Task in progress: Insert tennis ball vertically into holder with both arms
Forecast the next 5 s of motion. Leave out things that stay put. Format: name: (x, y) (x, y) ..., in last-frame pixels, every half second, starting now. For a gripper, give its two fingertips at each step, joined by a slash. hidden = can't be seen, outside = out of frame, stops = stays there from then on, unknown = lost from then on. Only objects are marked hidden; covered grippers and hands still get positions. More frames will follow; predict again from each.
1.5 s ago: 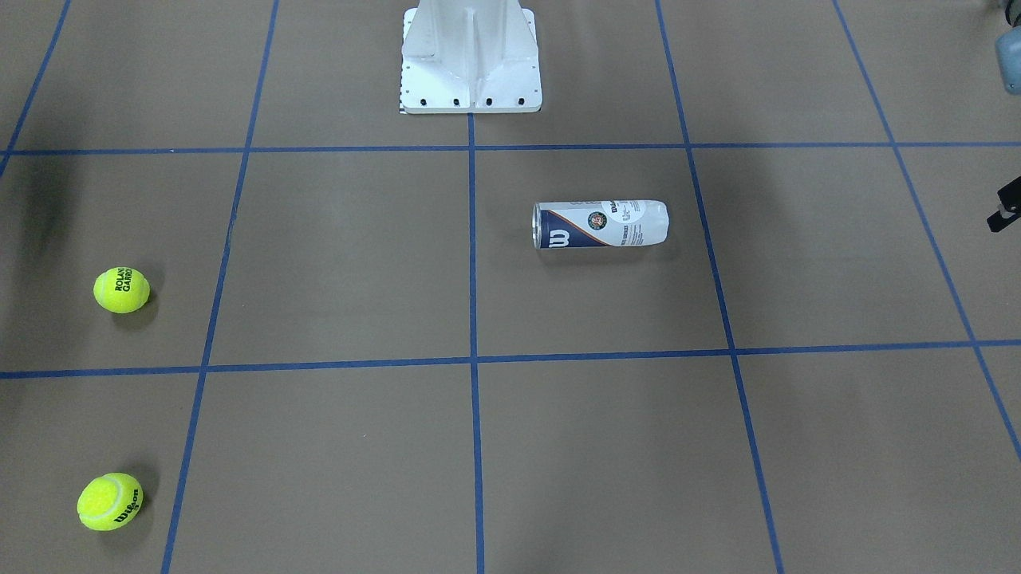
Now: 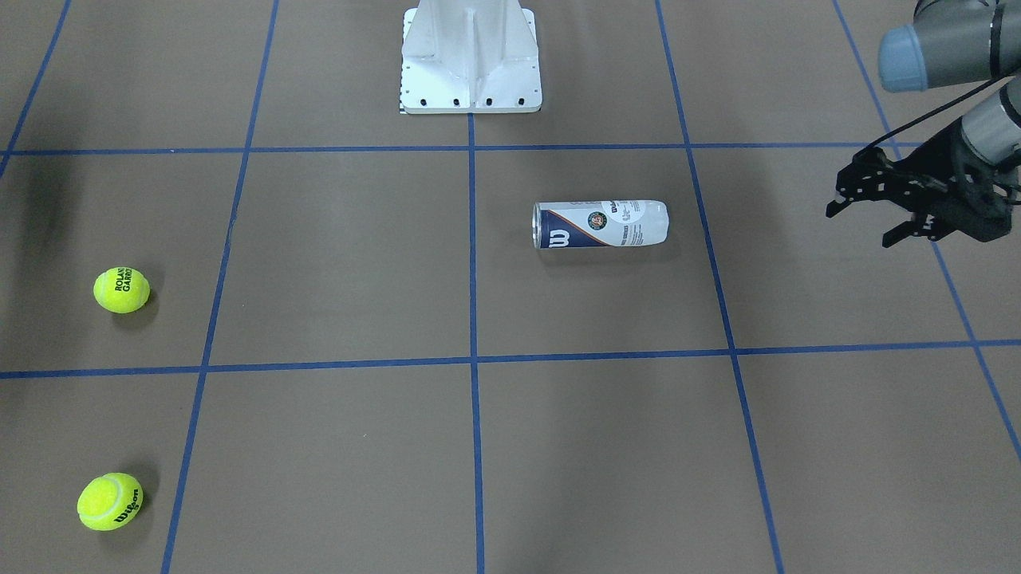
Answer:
robot's left gripper: (885, 244)/(830, 215) (742, 249)/(693, 204) (630, 250)/(590, 200) (586, 259)/(567, 210) (556, 251)/(545, 203) (547, 252)/(539, 205) (546, 248)/(538, 202) (544, 246)/(537, 200) (544, 246)/(537, 200) (549, 252)/(539, 207) (554, 259)/(543, 214)

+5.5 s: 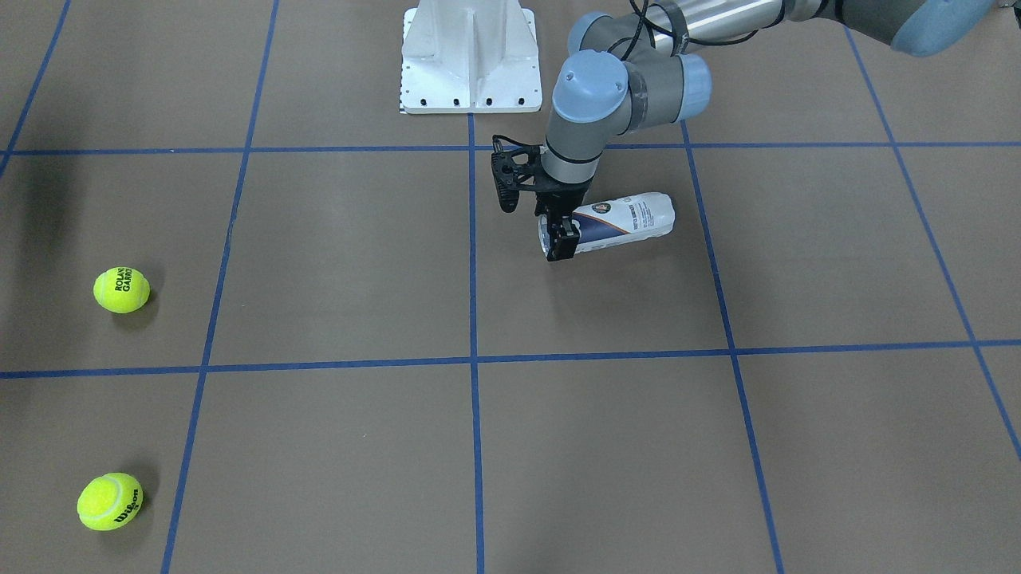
clear tennis ball can: (606, 225) (603, 224) (597, 222) (551, 208) (508, 199) (488, 224) (472, 242) (471, 234) (473, 225) (475, 218) (472, 213)
robot's left gripper: (553, 258)/(542, 214) (552, 255)/(543, 219) (539, 238)/(531, 202) (518, 207)/(502, 169) (485, 219)/(452, 178) (491, 246)/(454, 203) (493, 247)/(458, 206) (490, 239)/(456, 198) (498, 227)/(465, 186) (496, 208)/(466, 169) (490, 197)/(462, 159)
robot's right gripper: outside outside outside outside outside (9, 267)/outside (89, 274)/(32, 280) (131, 276)/(73, 280) (134, 276)/(76, 280) (138, 276)/(80, 280) (147, 276)/(89, 280)

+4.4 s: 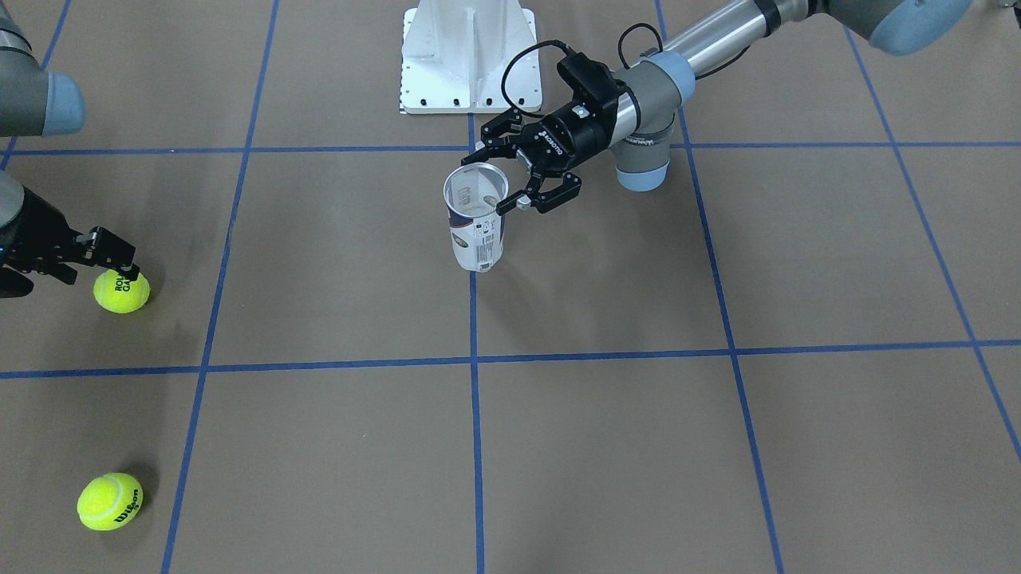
clear tennis ball can: (475, 218) (473, 213) (470, 208) (470, 205) (470, 204) stops
Roland Garros tennis ball: (121, 289) (121, 289) (121, 289) (121, 289) (135, 279) (168, 257) (202, 234) (247, 211) (312, 187) (376, 163) (425, 149)
robot's left gripper: (496, 209)/(465, 170) (491, 198)/(463, 160) (489, 193)/(461, 155) (492, 192)/(464, 154) (492, 193)/(464, 155) (488, 192)/(461, 154) (487, 191)/(461, 153) (486, 190)/(460, 152) (485, 190)/(460, 152) (483, 186)/(456, 145) (482, 185)/(455, 144)
robot's right gripper: (137, 276)/(79, 280) (145, 276)/(87, 280) (158, 281)/(99, 285) (155, 287)/(100, 290) (152, 287)/(110, 290) (169, 269)/(126, 272) (211, 245)/(169, 248) (283, 209)/(243, 210) (371, 173)/(331, 172) (425, 153)/(385, 153) (458, 144)/(417, 144)

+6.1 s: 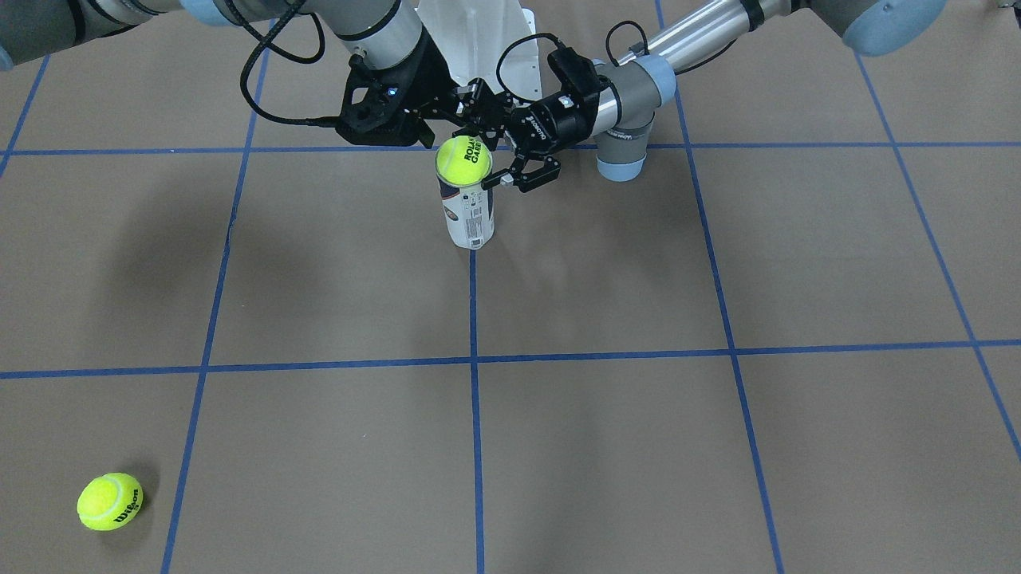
Wilson tennis ball: (110, 501) (110, 501) (110, 501) (110, 501) (110, 501) (110, 501) (110, 501) (109, 501) (109, 502) (117, 482) (170, 398)
robot's right gripper: (493, 146)/(434, 144) (490, 144)/(431, 141) (467, 157)/(408, 152) (364, 214)/(307, 204) (212, 331)/(149, 318) (129, 442)/(64, 426) (117, 500)/(49, 487) (139, 502)/(72, 493) (150, 498)/(88, 490) (149, 495)/(103, 489) (194, 393)/(148, 383)

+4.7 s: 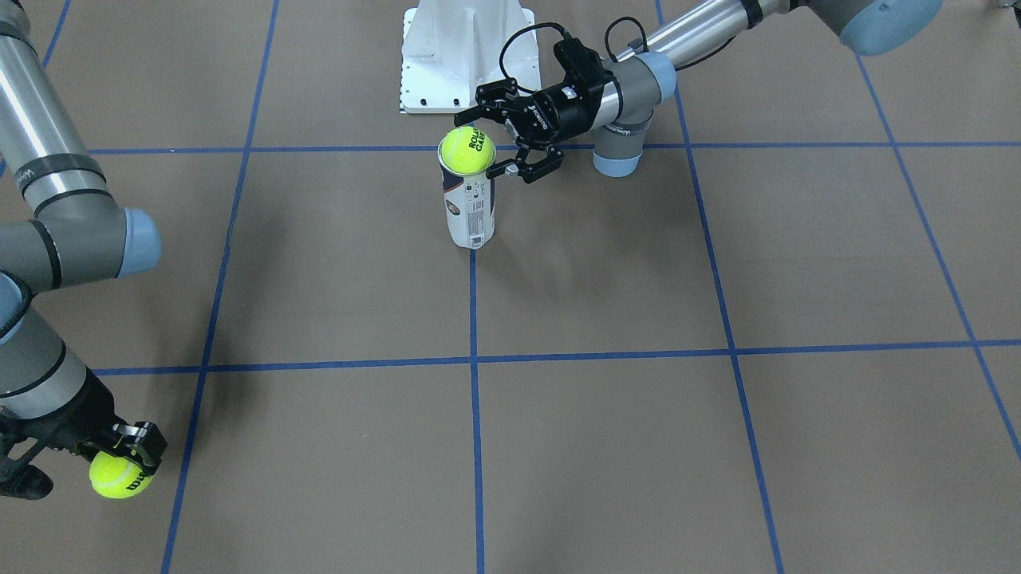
Roland Garros tennis ball: (466, 151) (466, 151) (466, 151) (466, 151) (465, 171) (464, 218) (465, 231) stops
Wilson tennis ball: (121, 470) (202, 350) (288, 242) (385, 158) (445, 113) (454, 125) (457, 126) (459, 132) (460, 142) (462, 150) (464, 158)
robot's right gripper: (157, 473)/(110, 467) (252, 317)/(207, 305) (378, 177)/(337, 169) (449, 111)/(408, 107) (474, 113)/(433, 110) (479, 128)/(439, 124) (483, 125)/(442, 121) (482, 132)/(442, 128) (484, 141)/(444, 136) (482, 148)/(440, 144) (488, 149)/(430, 144)

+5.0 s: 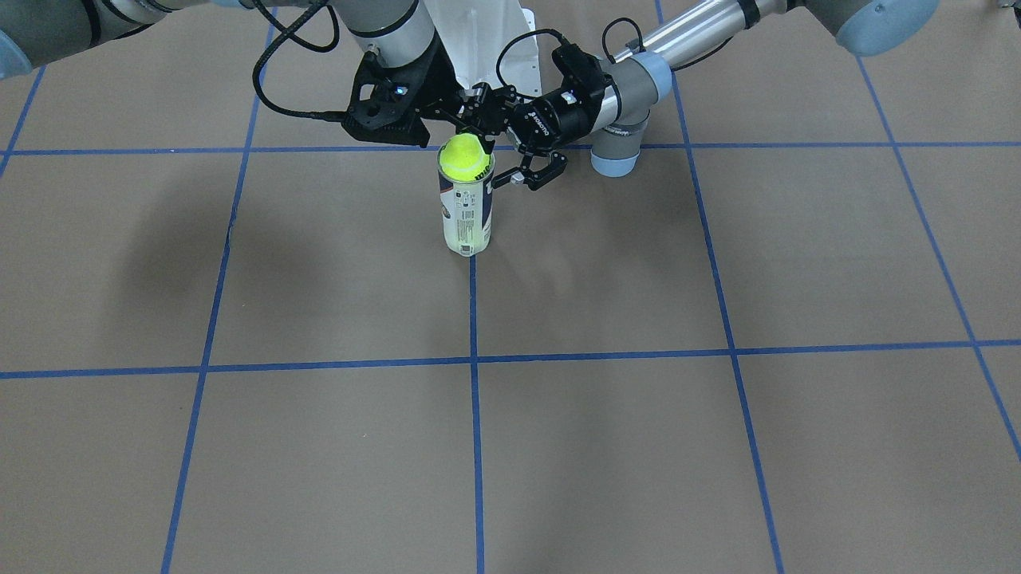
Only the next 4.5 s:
Wilson tennis ball: (464, 158) (462, 159) (461, 159) (459, 162) (454, 170) (455, 183) (462, 199) stops
robot's left gripper: (492, 181)/(459, 133) (492, 182)/(459, 134) (490, 181)/(457, 133) (516, 181)/(483, 131) (545, 187)/(511, 135) (547, 188)/(512, 136) (568, 206)/(529, 154) (674, 298)/(620, 257) (819, 408)/(756, 379) (962, 400)/(897, 390)
robot's right gripper: (488, 149)/(430, 144) (482, 151)/(421, 147) (480, 150)/(419, 145) (493, 150)/(432, 146) (521, 166)/(461, 161) (512, 166)/(452, 161) (465, 183)/(405, 173) (329, 261)/(270, 250) (187, 349)/(122, 341) (88, 369)/(17, 366)

